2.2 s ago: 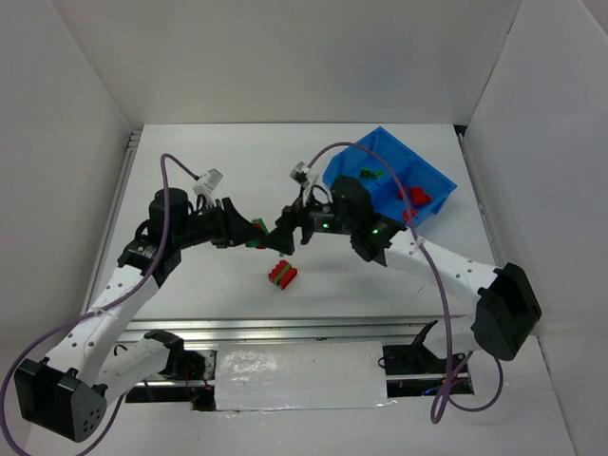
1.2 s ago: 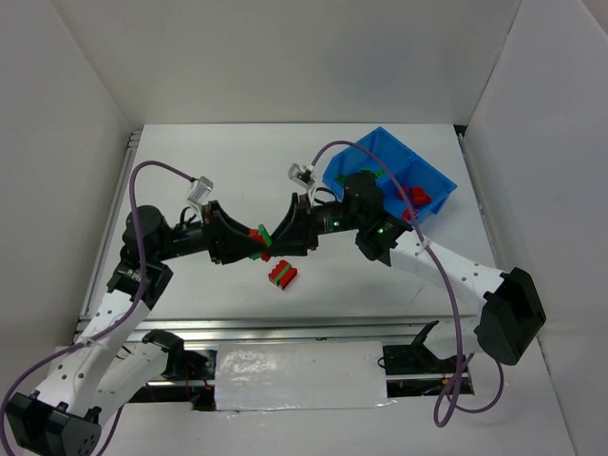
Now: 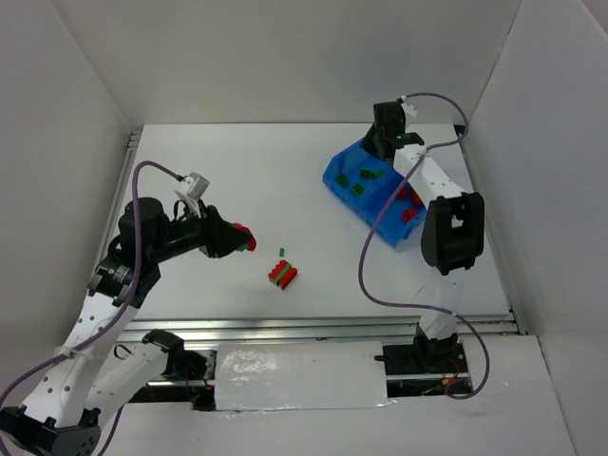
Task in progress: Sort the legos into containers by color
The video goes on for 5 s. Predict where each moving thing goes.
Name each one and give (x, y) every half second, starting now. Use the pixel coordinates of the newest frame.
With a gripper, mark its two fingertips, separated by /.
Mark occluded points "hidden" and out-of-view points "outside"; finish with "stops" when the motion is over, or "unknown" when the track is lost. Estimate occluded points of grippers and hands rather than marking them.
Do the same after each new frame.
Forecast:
rounded red lego brick: (244, 237) (246, 240) (253, 242) (251, 243) (251, 241) (250, 238) (252, 235) hidden hidden hidden (387, 204)
square green lego brick: (240, 244) (242, 248) (248, 251) (245, 253) (246, 252) hidden (244, 240) (241, 238) (233, 233) (230, 230) (238, 235)
robot's left gripper: (243, 230)/(251, 235) (246, 234)/(253, 240) (255, 236)/(259, 243) (254, 236)/(256, 244) (256, 236)/(257, 244) (251, 230)/(258, 249) (250, 238)/(253, 248) (250, 236)/(254, 244) (236, 228)/(245, 233) (226, 231)/(237, 234) (246, 234)/(254, 240)
robot's right gripper: (365, 145)/(374, 151) (355, 149)/(379, 160) (275, 247)/(279, 228) (269, 261)/(261, 240) (254, 257)/(251, 248) (252, 254)/(249, 246) (254, 250)/(252, 241) (280, 226)/(280, 219) (359, 168)/(368, 173) (399, 186)/(421, 202) (320, 186)/(345, 196)

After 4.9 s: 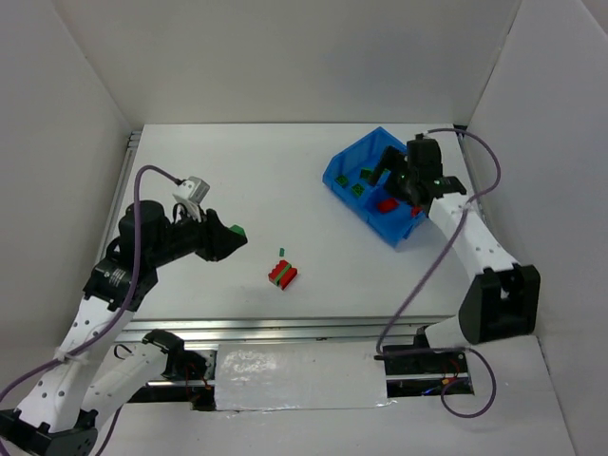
square green lego brick: (237, 233) (243, 242) (243, 247) (260, 235) (342, 165) (362, 172) stops
robot's left gripper: (237, 233)/(246, 238) (246, 238)/(253, 247) (247, 245)/(252, 258) (236, 229)/(254, 253) (188, 225)/(220, 223) (187, 229)/(218, 227) (175, 231)/(208, 224) (181, 230)/(212, 225) (183, 230)/(214, 226) (186, 231)/(217, 227) (209, 238)/(234, 228)
robot's right gripper: (367, 180)/(394, 194) (264, 225)/(276, 242) (237, 244)/(241, 257) (240, 243)/(243, 251) (344, 148)/(352, 156) (362, 143)/(387, 158) (275, 225)/(308, 230) (274, 261)/(304, 269) (272, 267)/(290, 272) (270, 269)/(289, 273) (255, 275)/(273, 266)

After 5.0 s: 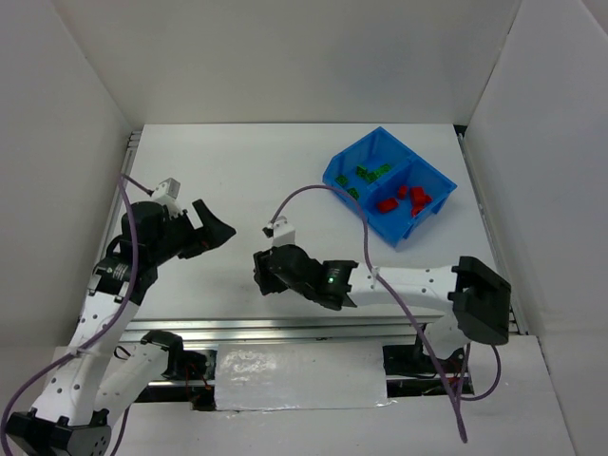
red lego brick: hidden (262, 250) (257, 239) (256, 237) (259, 240) (261, 248) (258, 252) (299, 207) hidden (396, 210) (399, 219)
red lego brick: hidden (250, 256) (249, 258) hidden (254, 257) (252, 264) (252, 270) (252, 269) (249, 266) (246, 266) (252, 273)
robot's left gripper: (208, 238)/(233, 229) (235, 247)/(252, 239) (248, 249)/(257, 245) (248, 243)/(254, 242) (249, 240)/(254, 242) (248, 250)/(249, 260) (249, 252)/(251, 261) (250, 252)/(251, 261) (244, 248)/(249, 256) (240, 249)/(246, 257) (250, 255)/(252, 265)
robot's right gripper: (256, 275)/(275, 267) (249, 266)/(265, 252) (241, 254)/(257, 239) (239, 250)/(256, 234) (273, 266)/(281, 241) (276, 264)/(276, 244) (261, 267)/(257, 253) (275, 246)/(275, 238) (394, 164)/(404, 171) (397, 171)/(422, 189) (279, 257)/(290, 243)

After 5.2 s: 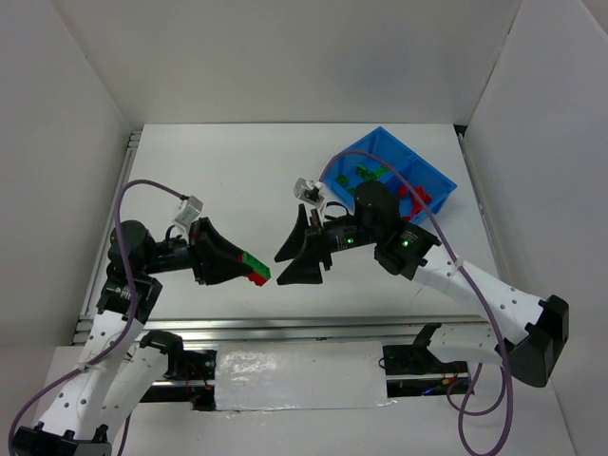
long green lego plate: (256, 265) (254, 265) (255, 270) (259, 264) (298, 198) (328, 185) (349, 179) (356, 182) (357, 181) hidden (357, 181)
red lego brick: (254, 276) (253, 278) (253, 281) (257, 276) (254, 267) (251, 260) (249, 249) (249, 238) (250, 240) hidden hidden
robot's left gripper: (252, 258)/(252, 268) (252, 259)/(252, 270) (252, 262)/(252, 272) (253, 259)/(254, 269) (251, 256)/(253, 265) (239, 245)/(246, 251) (241, 241)/(248, 246) (243, 228)/(249, 228) (246, 232)/(252, 232) (221, 224)/(244, 217) (219, 247)/(244, 237)
robot's right gripper: (277, 279)/(275, 258) (257, 274)/(257, 259) (253, 275)/(253, 266) (261, 266)/(260, 257) (294, 197)/(302, 194) (355, 146)/(374, 157) (299, 199)/(322, 190) (250, 270)/(266, 236) (244, 245)/(252, 233) (287, 225)/(294, 220) (401, 179)/(409, 184)

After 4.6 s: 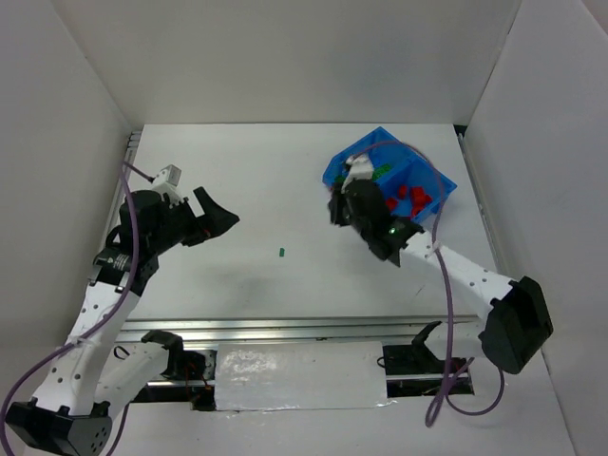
tiny green lego piece: (281, 252) (281, 252) (281, 252) (281, 252) (281, 252) (288, 245) (317, 197) hidden hidden (355, 168) (355, 168)
robot's left gripper: (212, 225)/(237, 217) (220, 246)/(245, 236) (200, 235)/(229, 225) (167, 239)/(202, 230) (169, 238)/(203, 230) (171, 237)/(205, 230) (171, 237)/(205, 231) (172, 238)/(206, 231) (164, 238)/(199, 230) (128, 233)/(165, 217) unknown
robot's right gripper: (331, 204)/(339, 203) (394, 171)/(416, 184) (350, 176)/(380, 185) (274, 240)/(294, 238) (275, 251)/(287, 250) (283, 251)/(285, 251) (330, 177)/(332, 178) (350, 140)/(376, 150) (345, 175)/(380, 180) (401, 211)/(438, 220) unknown

